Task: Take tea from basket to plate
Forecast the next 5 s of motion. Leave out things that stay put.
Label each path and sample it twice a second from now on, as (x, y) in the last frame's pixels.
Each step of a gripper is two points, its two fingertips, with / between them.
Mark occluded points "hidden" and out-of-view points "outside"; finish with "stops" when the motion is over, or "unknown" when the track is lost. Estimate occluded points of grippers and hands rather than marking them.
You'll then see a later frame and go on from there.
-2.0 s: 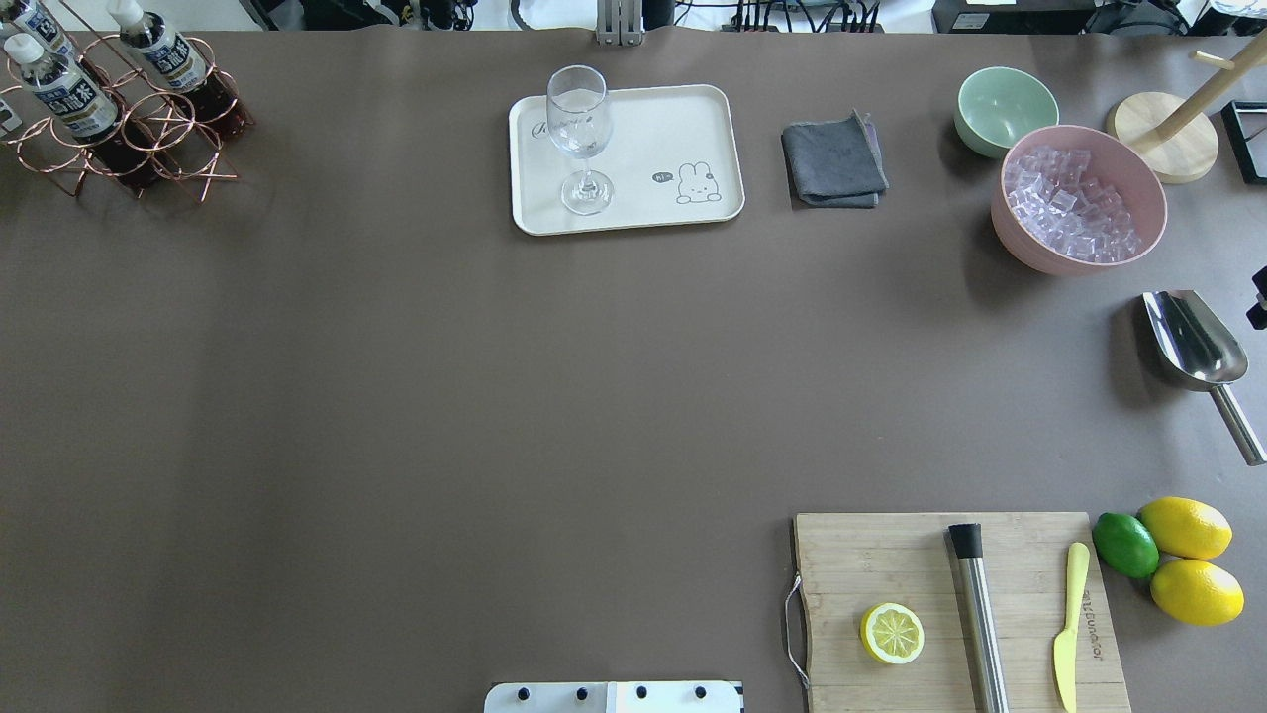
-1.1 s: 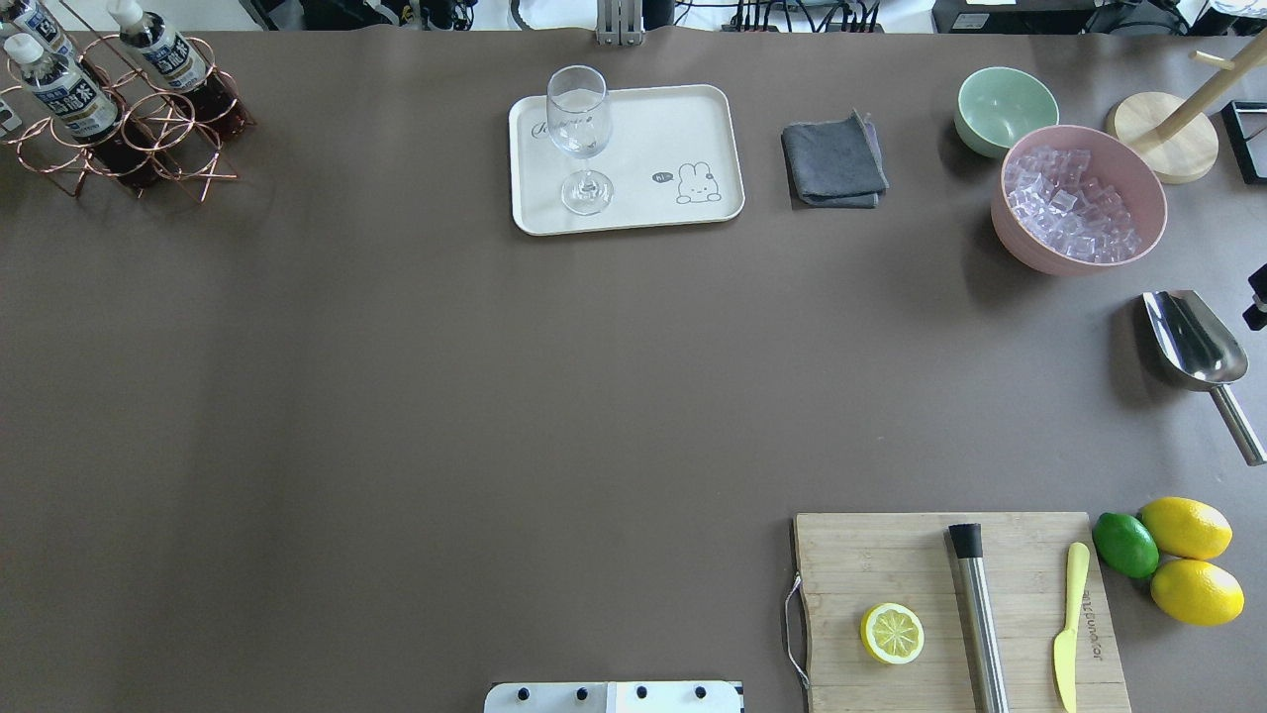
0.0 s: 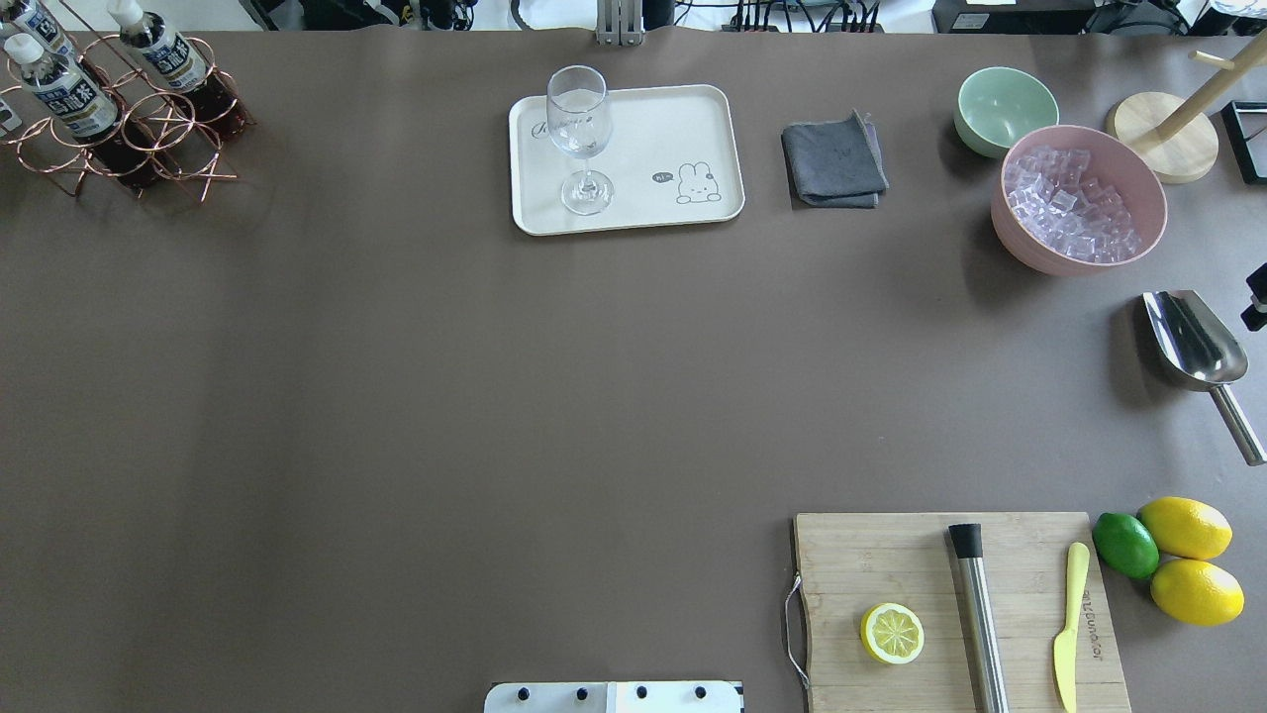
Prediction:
robot's right gripper: (1250, 326)/outside (1249, 325)/outside (1248, 324)/outside (1247, 324)/outside (1248, 325)/outside (1258, 330)/outside (1258, 327)/outside (1257, 326)/outside (1257, 325)/outside (1262, 328)/outside outside

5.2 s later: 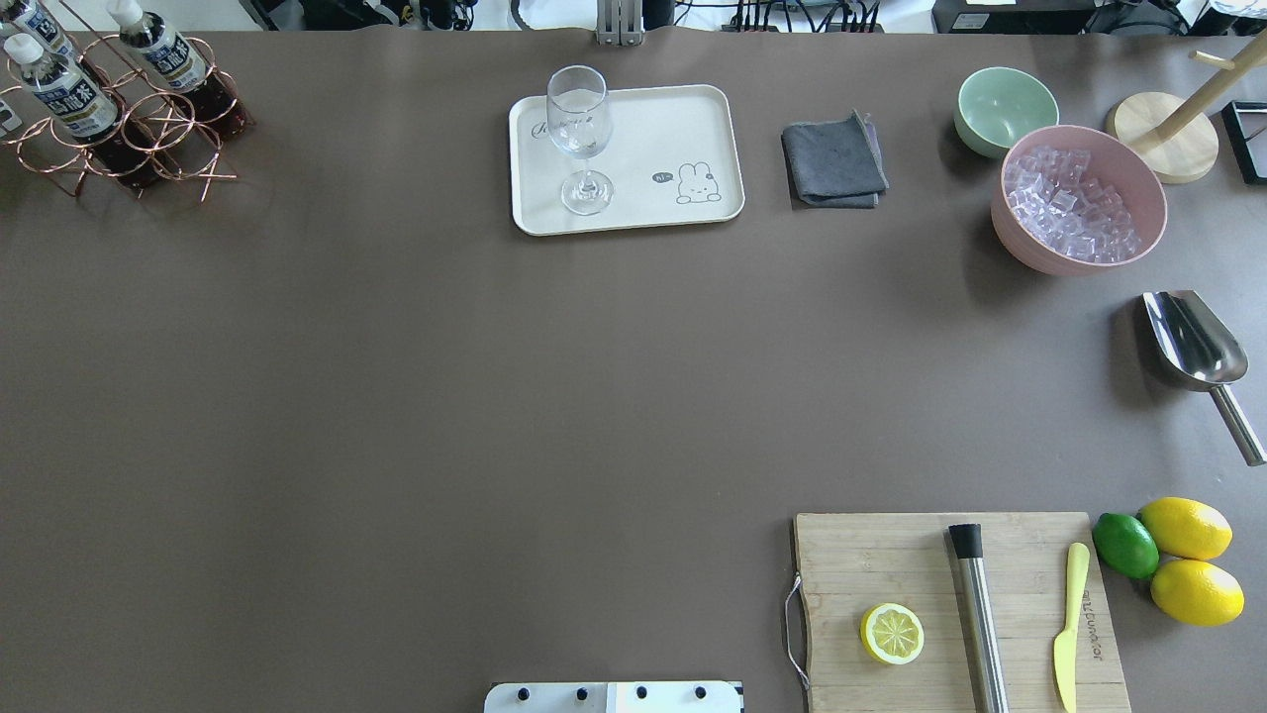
copper wire basket: (125, 115) (125, 115) (125, 115) (124, 115) (124, 114) (123, 113) (104, 119) (79, 124) (80, 120) (96, 159) (201, 223)
tea bottle with white cap: (184, 73) (184, 73) (184, 73) (184, 73) (183, 72) (182, 72) (161, 72) (133, 67) (136, 54) (162, 82) (276, 145)
tea bottle with white cap: (89, 115) (89, 115) (89, 115) (89, 115) (88, 114) (88, 113) (65, 122) (36, 132) (36, 127) (45, 161) (169, 232)

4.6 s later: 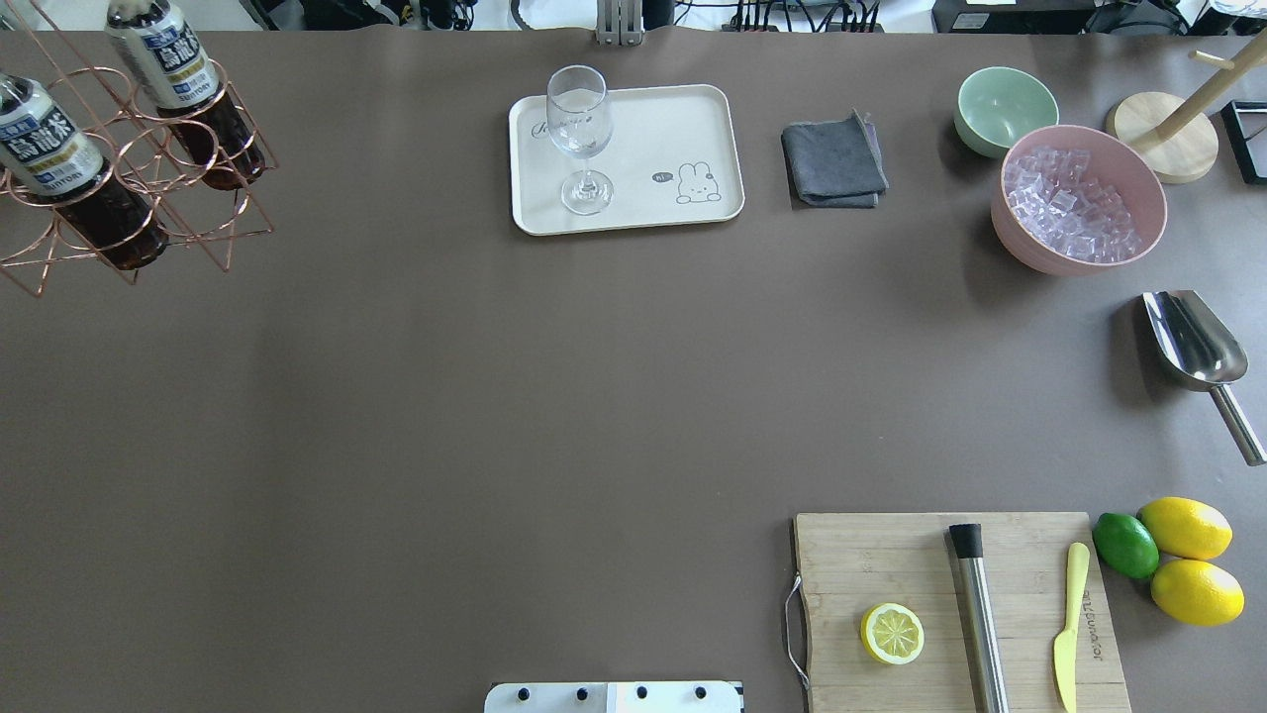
copper wire basket: (123, 164) (228, 243) (333, 311) (430, 365) (501, 377) (549, 464) (545, 392) (564, 388) (586, 390) stops
tea bottle with white cap: (188, 89) (305, 164) (414, 232) (507, 291) (578, 302) (630, 383) (624, 313) (639, 311) (656, 316) (683, 350) (675, 339)
tea bottle with white cap: (71, 168) (201, 253) (327, 334) (431, 402) (500, 415) (546, 495) (543, 420) (561, 416) (582, 418) (590, 442) (590, 437)
tea bottle with white cap: hidden hidden (227, 271) (327, 340) (394, 338) (444, 428) (433, 340) (453, 341) (477, 351) (500, 363) (492, 364)
robot's left gripper: outside (37, 5)/(37, 30) (182, 131)/(186, 155) (330, 264)/(335, 290) (426, 274)/(432, 302) (477, 313)/(482, 341) (495, 309)/(499, 336) (506, 307)/(510, 332) (539, 334)/(543, 359) (553, 369)/(556, 394) (551, 370)/(555, 395)

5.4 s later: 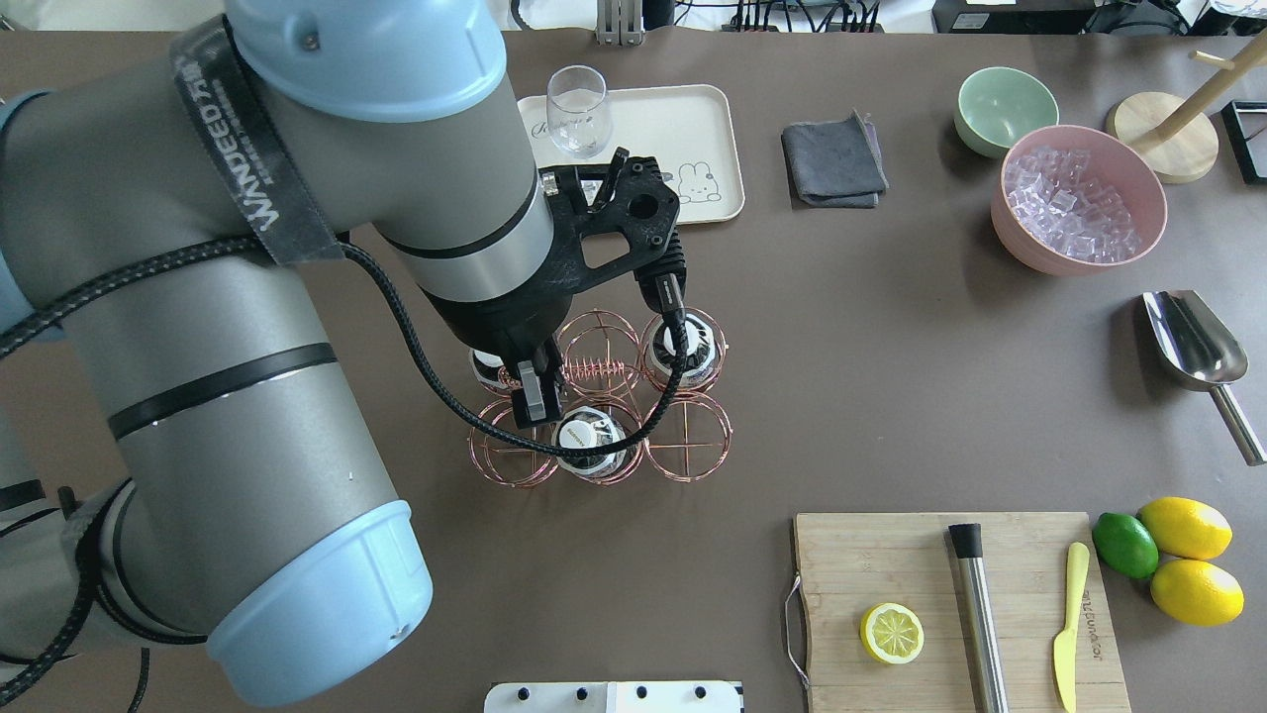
robot's right gripper: outside outside outside (1173, 234)/outside (1065, 224)/(1156, 261) (964, 245)/(1051, 285) (835, 261)/(915, 306) (713, 244)/(791, 299) (661, 308)/(738, 355) (647, 316)/(716, 358) (660, 335)/(690, 352)

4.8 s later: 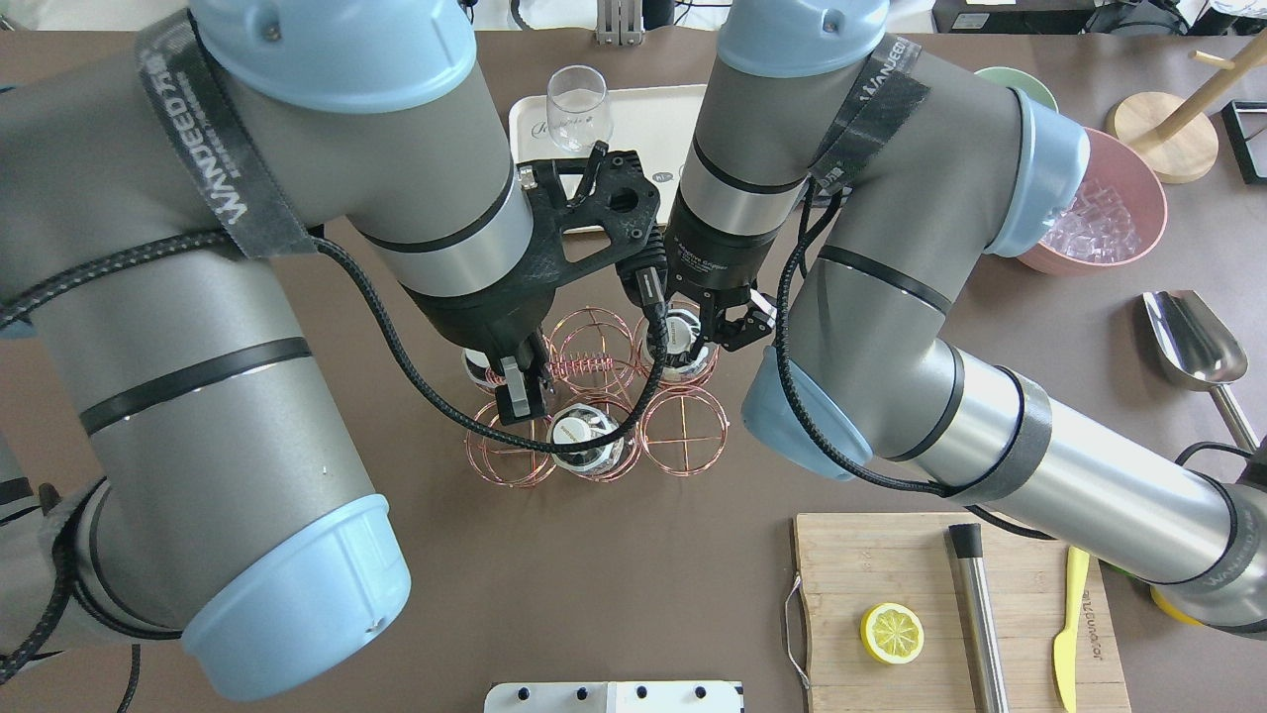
copper wire basket: (592, 394) (592, 396) (588, 389) (595, 396) (553, 385) (502, 369) (451, 354) (290, 306) (167, 291) (87, 255) (41, 223)
tea bottle with white cap: (677, 341) (675, 346) (689, 283) (683, 157) (698, 123) (718, 109) (739, 94) (730, 103) (705, 117) (687, 129) (681, 125)
tea bottle with white cap: (584, 438) (582, 441) (584, 433) (582, 443) (542, 433) (494, 417) (445, 401) (272, 353) (127, 334) (43, 295) (9, 274)
tea bottle with white cap: (491, 362) (493, 362) (484, 368) (503, 358) (459, 346) (402, 334) (345, 322) (175, 264) (60, 252) hidden hidden
robot's left gripper: (540, 367)/(544, 392) (539, 367)/(543, 392) (539, 367)/(543, 393) (538, 366)/(541, 391) (514, 322)/(519, 348) (468, 269)/(472, 295) (344, 223)/(346, 249) (117, 178)/(113, 204) outside outside outside
robot's right gripper: (653, 327)/(701, 356) (656, 335)/(686, 352) (684, 246)/(715, 267) (688, 81)/(718, 106) (705, 19)/(734, 41) (733, 13)/(760, 32) (750, 28)/(775, 45) (732, 52)/(757, 67) (702, 61)/(727, 75) (686, 79)/(711, 92) (659, 37)/(726, 74)

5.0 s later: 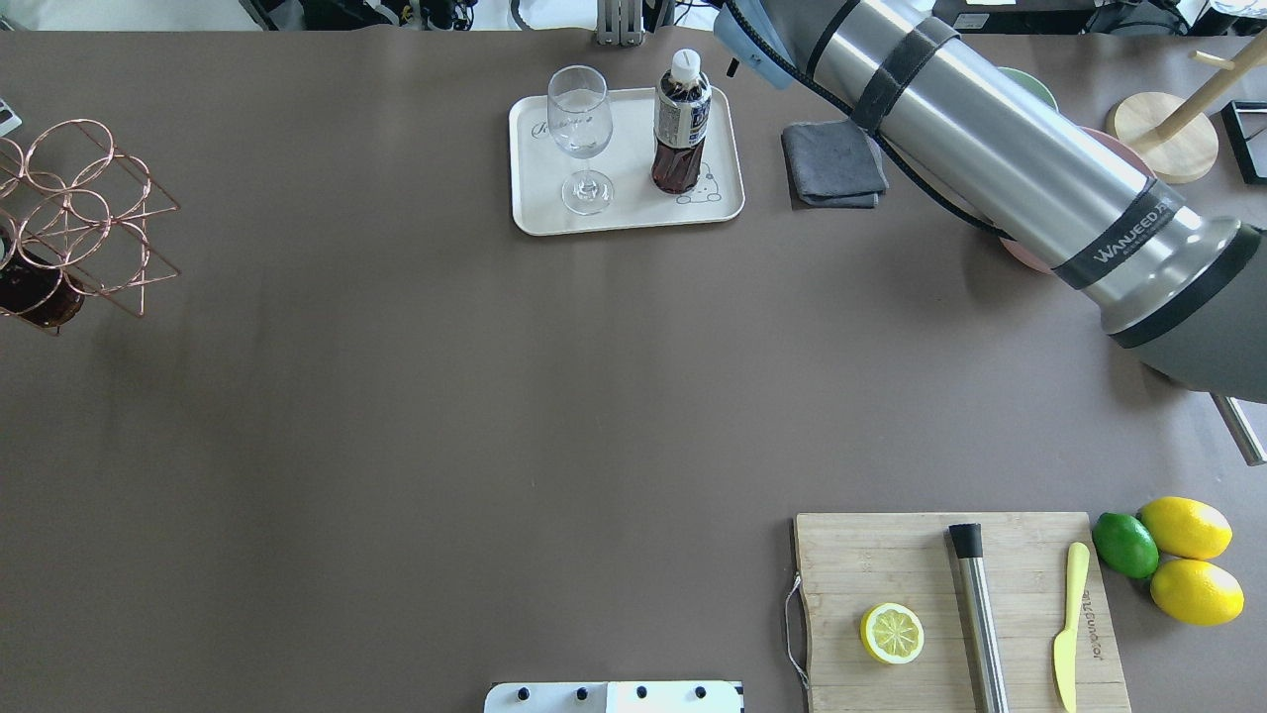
copper wire basket: (40, 222) (41, 171) (86, 147) (114, 132) (128, 118) (121, 108) (135, 118) (135, 121) (138, 120) stops
tea bottle with white cap: (8, 273) (12, 215) (49, 168) (74, 145) (89, 127) (85, 119) (93, 127) (93, 131) (96, 130) (102, 126) (103, 121)
tea bottle with white cap: hidden hidden (16, 113) (37, 93) (49, 72) (42, 61) (55, 72) (54, 73) (56, 69) (63, 64) (65, 63)
robot's right gripper: (658, 34)/(727, 72) (714, 69)/(795, 110) (901, 218)/(989, 252) (1067, 298)/(1161, 327) outside outside outside outside outside outside outside

